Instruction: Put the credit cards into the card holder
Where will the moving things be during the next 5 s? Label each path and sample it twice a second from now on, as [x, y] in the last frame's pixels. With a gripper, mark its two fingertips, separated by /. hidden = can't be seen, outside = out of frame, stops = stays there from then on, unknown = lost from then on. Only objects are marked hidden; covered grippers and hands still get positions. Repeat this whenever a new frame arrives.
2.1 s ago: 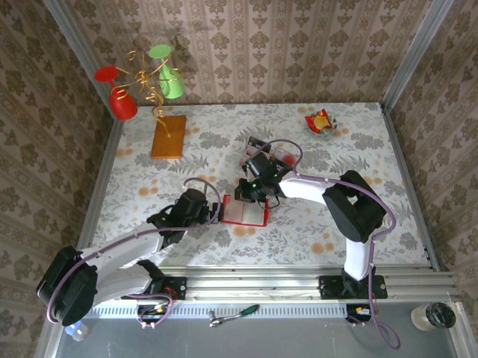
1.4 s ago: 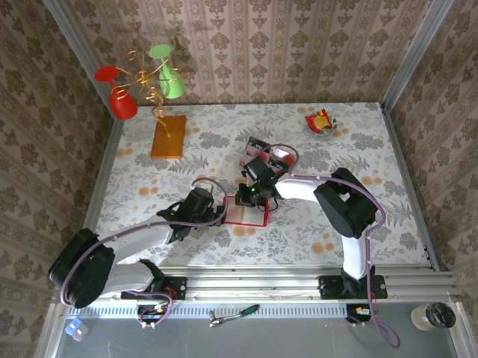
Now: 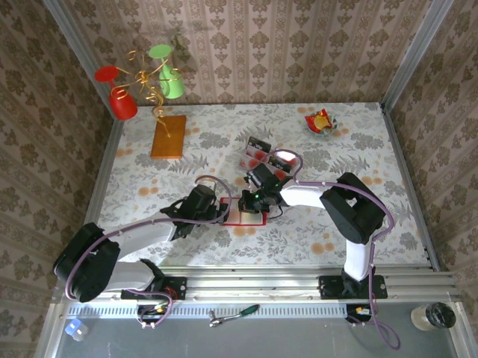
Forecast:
white card with red circles: [248, 163] [248, 163] [248, 163] [248, 163] [250, 162] [253, 160] [256, 159] [257, 168] [247, 193] [240, 206] [239, 207]
robot's right gripper: [240, 209]/[240, 209] [240, 209]/[240, 209] [239, 208]/[240, 209] [251, 181]/[259, 182] [272, 171]/[280, 168] [276, 171]/[283, 168] [277, 170]/[278, 170] [269, 163]/[270, 163] [249, 200]/[249, 200] [244, 202]/[244, 202] [244, 204]/[244, 204]

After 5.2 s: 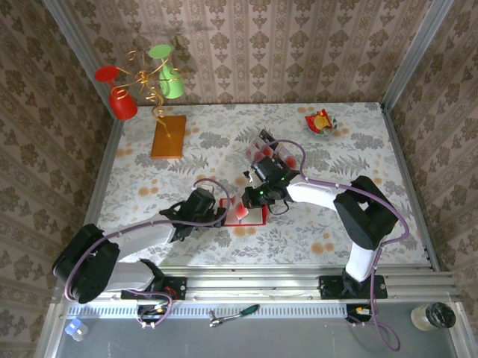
white card with red circles: [238, 207] [238, 207] [241, 194] [243, 194] [244, 195] [245, 197] [244, 200] [245, 202] [248, 200] stops
robot's right gripper: [244, 204]/[244, 204] [243, 204]/[244, 204] [246, 192]/[246, 192] [251, 200]/[252, 200] [250, 196]/[250, 196] [252, 197]/[252, 197] [251, 200]/[251, 200] [251, 206]/[252, 206] [255, 199]/[255, 199] stops

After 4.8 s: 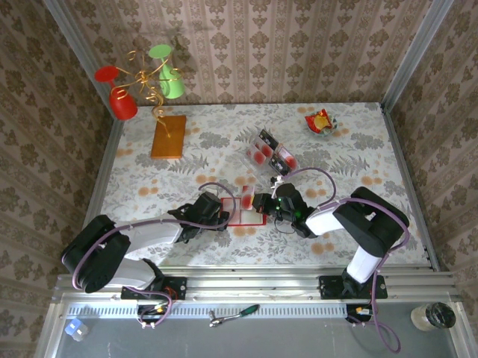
white card with red circles: [247, 198] [247, 199] [247, 200] [247, 202] [246, 205] [244, 208] [245, 206] stops
robot's right gripper: [252, 199]/[253, 199] [251, 197]/[252, 198] [251, 199]/[252, 199] [253, 203]/[254, 203] [252, 207]/[253, 207] [250, 209]/[250, 210] [252, 205]/[253, 205] stops

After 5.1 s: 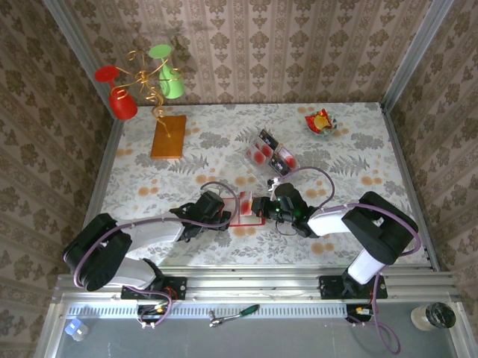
white card with red circles: [246, 203] [243, 200] [243, 198] [245, 202] [243, 204] [243, 208] [243, 210] [243, 211] [242, 212] [239, 212] [236, 212]
robot's right gripper: [251, 203]/[252, 204] [248, 199]/[248, 199] [249, 199]/[249, 199] [250, 202]/[251, 202] [249, 206]/[249, 206] [250, 210]/[250, 210] [250, 212]/[250, 212] [249, 214]/[250, 214] [248, 214]/[249, 214] [243, 213]/[244, 213] [240, 212]/[249, 213]

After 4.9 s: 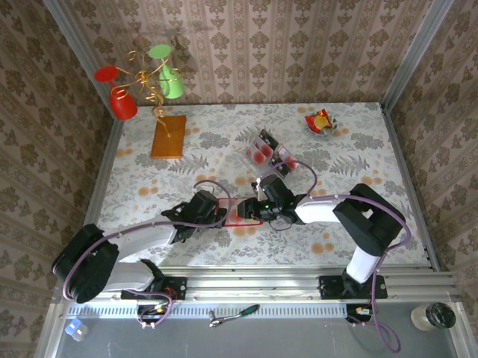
robot's left gripper: [195, 208]/[220, 212] [191, 210]/[216, 214] [191, 211]/[216, 215] [191, 212]/[217, 216] [191, 209]/[216, 212] [185, 214]/[210, 214] stops
robot's right gripper: [238, 212]/[247, 213] [246, 208]/[247, 208] [241, 209]/[241, 209] [234, 212]/[234, 212] [234, 212]/[234, 212] [234, 211]/[235, 211] [235, 212]/[235, 212] [231, 213]/[231, 213] [234, 205]/[234, 205] [236, 209]/[237, 209] [233, 212]/[234, 212]

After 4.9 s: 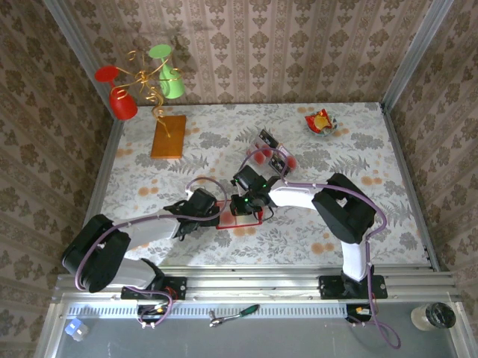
robot's left gripper: [187, 212]/[213, 212] [187, 212]/[213, 212] [186, 211]/[212, 211] [185, 208]/[211, 208] [201, 194]/[225, 194] [212, 195]/[234, 194] [215, 199]/[236, 198] [216, 198]/[237, 197] [232, 192]/[250, 188] [237, 196]/[255, 191] [239, 200]/[258, 197]
robot's right gripper: [233, 212]/[234, 212] [233, 212]/[233, 212] [244, 197]/[251, 197] [254, 199]/[270, 198] [261, 205]/[265, 205] [263, 206]/[264, 206] [262, 206]/[263, 206] [261, 206]/[261, 206] [260, 207]/[260, 207] [266, 198]/[274, 199] [275, 194]/[283, 196]

